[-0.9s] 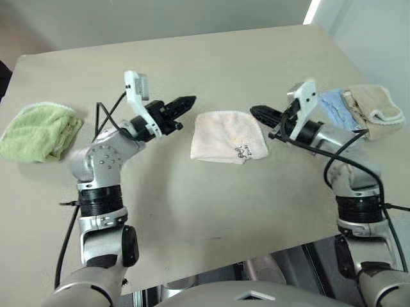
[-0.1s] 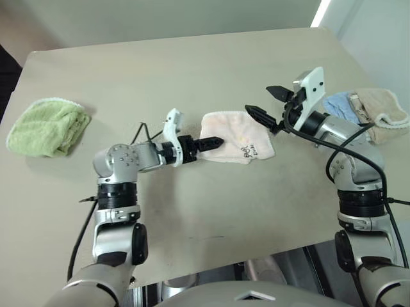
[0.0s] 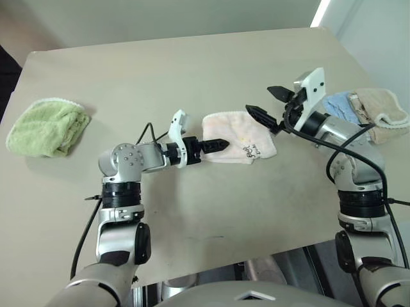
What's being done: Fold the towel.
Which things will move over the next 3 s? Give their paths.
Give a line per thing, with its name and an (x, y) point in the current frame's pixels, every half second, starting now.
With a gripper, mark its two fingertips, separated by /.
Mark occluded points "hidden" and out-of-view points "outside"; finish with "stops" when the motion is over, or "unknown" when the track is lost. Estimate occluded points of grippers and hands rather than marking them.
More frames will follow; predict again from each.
pale pink towel: (238, 137) (231, 128) (224, 118) (140, 93) (63, 101) (48, 106) (48, 107)
left gripper: (229, 143)/(223, 146) (221, 128)/(216, 131) (212, 113)/(209, 116) (133, 86)/(132, 90) (56, 98)/(58, 102) (51, 114)/(52, 120) (60, 124)/(60, 129)
right gripper: (245, 106)/(267, 88) (247, 131)/(263, 110) (249, 156)/(259, 132) (249, 147)/(261, 123) (251, 142)/(263, 119) stops

